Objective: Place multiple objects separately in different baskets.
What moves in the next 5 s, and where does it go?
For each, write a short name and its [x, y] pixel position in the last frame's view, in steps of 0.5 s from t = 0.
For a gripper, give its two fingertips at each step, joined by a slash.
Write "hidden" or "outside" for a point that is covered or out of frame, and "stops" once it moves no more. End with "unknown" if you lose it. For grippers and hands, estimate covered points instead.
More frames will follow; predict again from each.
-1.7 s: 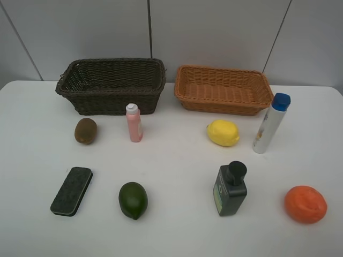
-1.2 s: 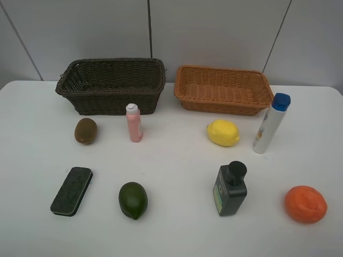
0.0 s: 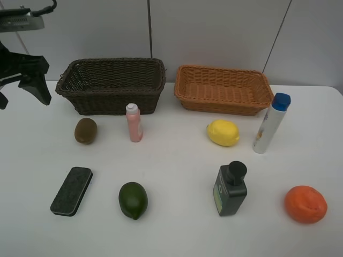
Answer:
brown kiwi: [86, 131] [86, 131] [86, 131] [85, 132] [85, 104] [119, 43] [180, 57] [205, 84] [220, 85] stops
left gripper: [3, 109]/[48, 104] [34, 117]/[72, 113] [64, 125]/[96, 122] [73, 134]/[102, 133] [75, 103]/[100, 106] [108, 41]/[136, 42] [172, 47]/[195, 48] [189, 62]/[212, 65] [172, 64]/[201, 68] [139, 65]/[174, 70] [111, 108]/[146, 116]

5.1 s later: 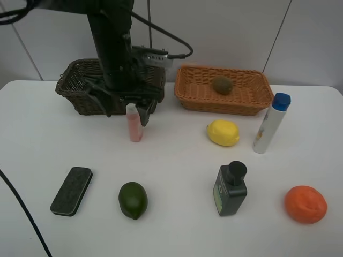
small pink bottle: [134, 123] [133, 123] [132, 122] [130, 117] [121, 94] [114, 76] [114, 80] stops
black and blue board eraser: [72, 191] [72, 191] [72, 191] [72, 191] [72, 191] [72, 191] [72, 191] [72, 191] [72, 191] [72, 192] [75, 174]
left gripper: [109, 117]/[144, 126] [114, 121]/[141, 128] [120, 125]/[139, 130] [121, 122]/[135, 124] [105, 90]/[127, 89] [93, 65]/[121, 63] [87, 81]/[119, 77] [56, 136]/[97, 140] [39, 193]/[77, 198] [52, 193]/[82, 196] [65, 175]/[89, 177]

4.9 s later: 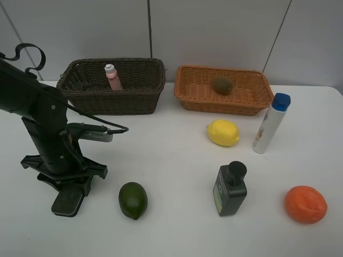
black and blue board eraser: [72, 192] [84, 118] [95, 52] [97, 88] [100, 93] hidden hidden hidden hidden hidden hidden
dark green lime: [133, 200] [133, 200] [133, 200] [133, 200] [133, 200] [133, 200] [133, 200] [133, 200] [133, 199] [134, 196] [147, 163]
left gripper: [62, 193]/[86, 195] [73, 119]/[96, 119] [82, 52]/[106, 49] [74, 54]/[105, 54] [71, 78]/[108, 72] [97, 138]/[138, 141] [104, 176]/[149, 182] [109, 194]/[152, 199] [113, 202]/[153, 208] [115, 201]/[150, 209] [131, 168]/[160, 178]

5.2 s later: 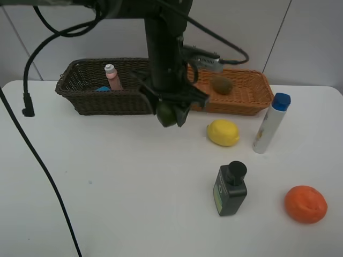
brown kiwi: [222, 86] [222, 86] [222, 86] [226, 86] [231, 86] stops
dark green lime: [167, 112] [149, 38] [180, 69] [201, 87] [198, 84] [191, 84] stops
left gripper: [154, 114]/[180, 126] [137, 41]/[161, 46] [163, 55]/[184, 59] [175, 55]/[198, 59] [157, 43]/[187, 49] [81, 59]/[119, 64] [2, 79]/[51, 80] outside outside outside outside

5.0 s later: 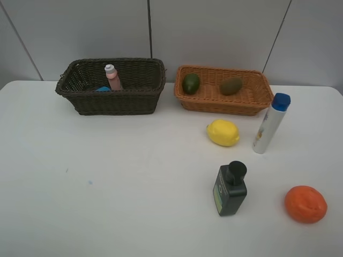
white bottle with blue cap: [271, 124] [271, 124] [271, 124] [271, 124] [274, 125] [273, 74] [185, 28] [149, 53] [138, 81] stops
right gripper: outside outside [266, 101]/[305, 103] [259, 115]/[295, 116] [267, 122]/[287, 121] [266, 70]/[291, 66] [181, 34]/[198, 28] [147, 49]/[161, 40] [141, 61]/[155, 53] [176, 59]/[213, 60] [214, 107]/[257, 103]

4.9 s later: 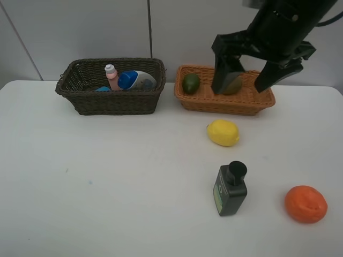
small pink bottle: [114, 80] [114, 80] [114, 80] [114, 80] [114, 80] [114, 80] [114, 80] [114, 80] [114, 80] [111, 80] [104, 81]
white bottle with blue cap: [137, 81] [137, 81] [137, 81] [137, 81] [137, 81] [137, 81] [137, 81] [137, 81] [135, 83] [124, 88] [120, 92]
dark square pump bottle: [230, 190] [230, 190] [230, 190] [230, 190] [230, 190] [231, 191] [201, 122] [169, 74] [146, 52] [145, 79] [145, 79]
right gripper: [216, 94]/[258, 92] [202, 177]/[249, 159] [207, 187]/[251, 169] [210, 196]/[252, 177] [214, 196]/[247, 180] [220, 193]/[244, 183] [192, 124]/[216, 115] [162, 80]/[181, 72] [140, 52]/[158, 46] [151, 54]/[179, 49] [184, 74]/[216, 68]

